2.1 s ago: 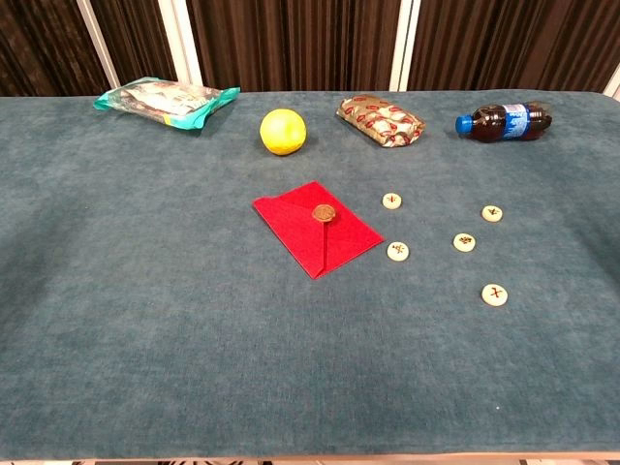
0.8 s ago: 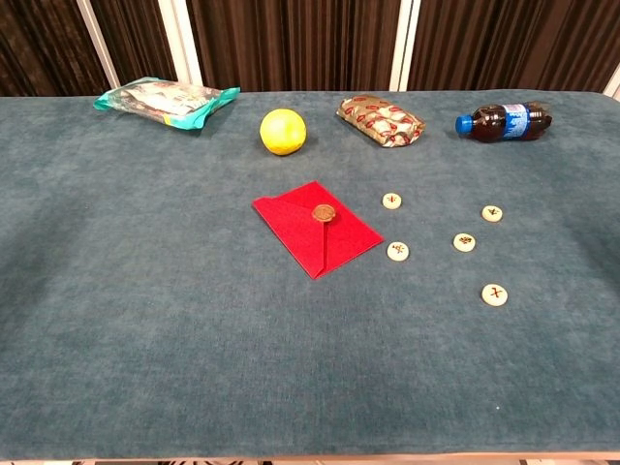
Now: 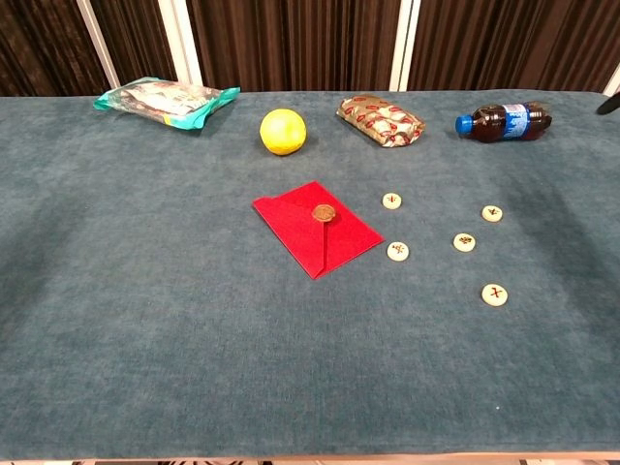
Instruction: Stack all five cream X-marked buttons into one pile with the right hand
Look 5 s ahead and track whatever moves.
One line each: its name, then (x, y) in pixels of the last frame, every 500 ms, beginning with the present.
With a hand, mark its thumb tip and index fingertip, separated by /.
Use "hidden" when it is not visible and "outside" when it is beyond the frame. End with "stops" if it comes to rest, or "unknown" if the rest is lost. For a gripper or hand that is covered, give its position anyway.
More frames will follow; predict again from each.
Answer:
cream X-marked button: (492, 213) (492, 213) (492, 213) (492, 213) (492, 213) (492, 214) (491, 213) (489, 210) (488, 230) (477, 240) (476, 237)
right robot hand: (618, 160)/(597, 112) (569, 201)/(546, 169) (531, 212)/(516, 190) (508, 216)/(497, 199) (501, 219)/(494, 206) (497, 222)/(492, 209) (494, 221)/(489, 207) (492, 217)/(488, 204) (491, 239)/(486, 224) (479, 249)/(475, 233) (478, 246)/(475, 231)

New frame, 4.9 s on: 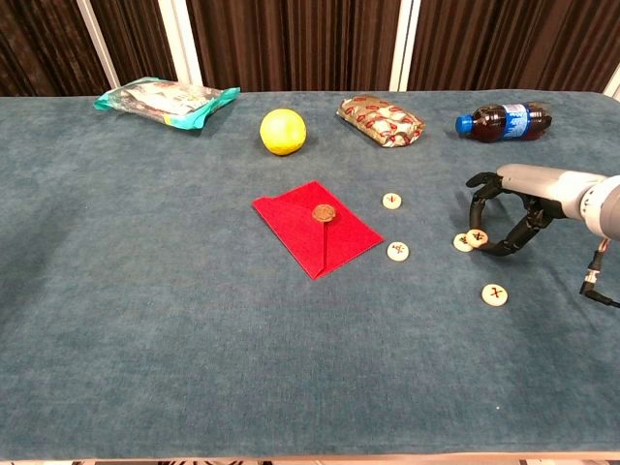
right robot hand: (479, 247)/(476, 232) (476, 244)/(471, 229) (473, 245)/(468, 230) (472, 246)/(465, 231) (474, 244)/(461, 224) (478, 230)/(455, 192) (537, 245)/(497, 183) (551, 293)/(507, 229) (532, 313)/(499, 262) (511, 310)/(489, 274) (506, 307)/(492, 279)

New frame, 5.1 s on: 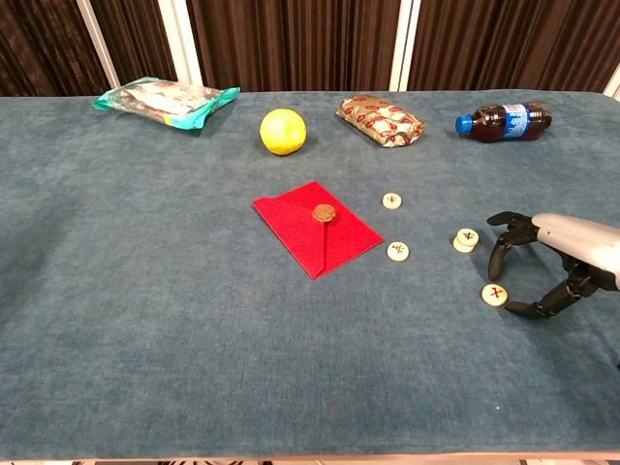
cream X-marked button: (494, 294) (494, 295) (494, 296) (494, 297) (491, 292) (482, 251) (477, 223) (480, 225) (472, 228) stops
right robot hand: (506, 306)/(493, 280) (501, 309)/(490, 285) (497, 310)/(488, 288) (495, 310)/(488, 290) (491, 303)/(485, 284) (480, 263)/(477, 243) (474, 232)/(472, 215) (477, 234)/(475, 217) (469, 238)/(467, 220) stops

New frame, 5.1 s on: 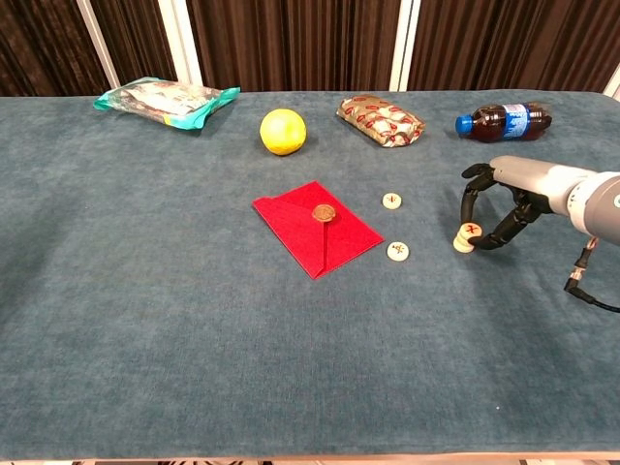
right robot hand: (469, 240)/(466, 224) (469, 238)/(465, 223) (467, 238)/(462, 224) (456, 239)/(445, 218) (433, 247)/(416, 218) (415, 252)/(400, 223) (409, 255)/(397, 230) (405, 257)/(397, 238) (402, 261)/(397, 244) (399, 265)/(396, 247) (402, 256)/(399, 239)

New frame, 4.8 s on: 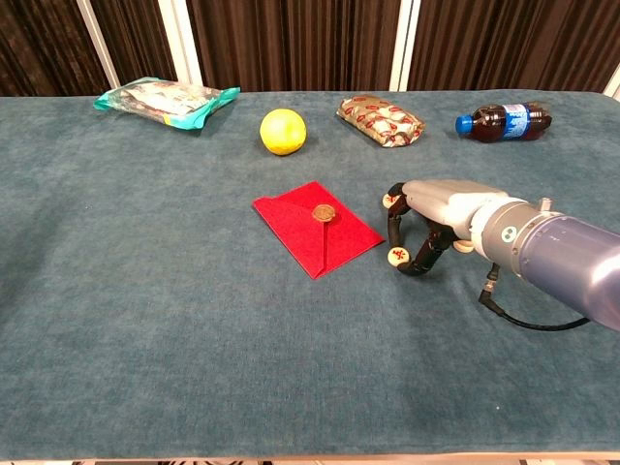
cream X-marked button: (398, 257) (409, 232) (460, 213) (471, 223) stops
right robot hand: (398, 266)/(395, 249) (408, 241)/(405, 224) (461, 222)/(455, 204) (471, 231)/(467, 215) (472, 235)/(468, 218) (473, 233)/(467, 217) (473, 233)/(466, 218) (472, 233)/(463, 217) (449, 211)/(437, 191) (419, 205)/(409, 181) (409, 205)/(402, 180)

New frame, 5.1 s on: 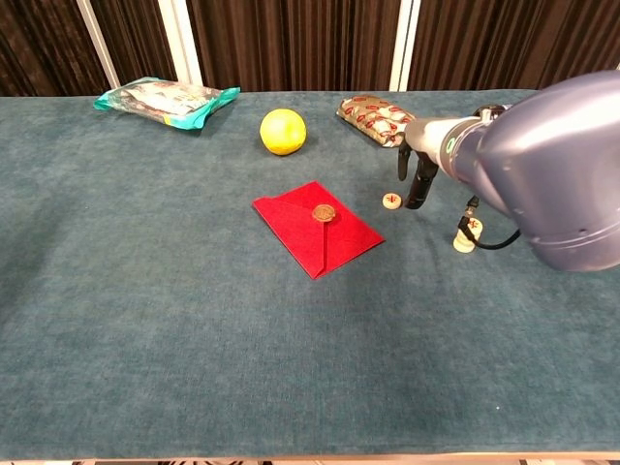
cream X-marked button: (391, 201) (391, 201) (391, 201) (391, 201) (391, 201) (392, 202) (392, 202) (391, 201) (389, 182) (438, 165) (483, 182)
right robot hand: (408, 205)/(402, 180) (403, 206)/(401, 183) (397, 204)/(396, 185) (392, 207)/(393, 191) (390, 208)/(392, 194) (390, 209)/(392, 195) (391, 210)/(394, 196) (390, 209)/(393, 194) (389, 190)/(391, 175) (440, 173)/(438, 157) (482, 191)/(481, 173)

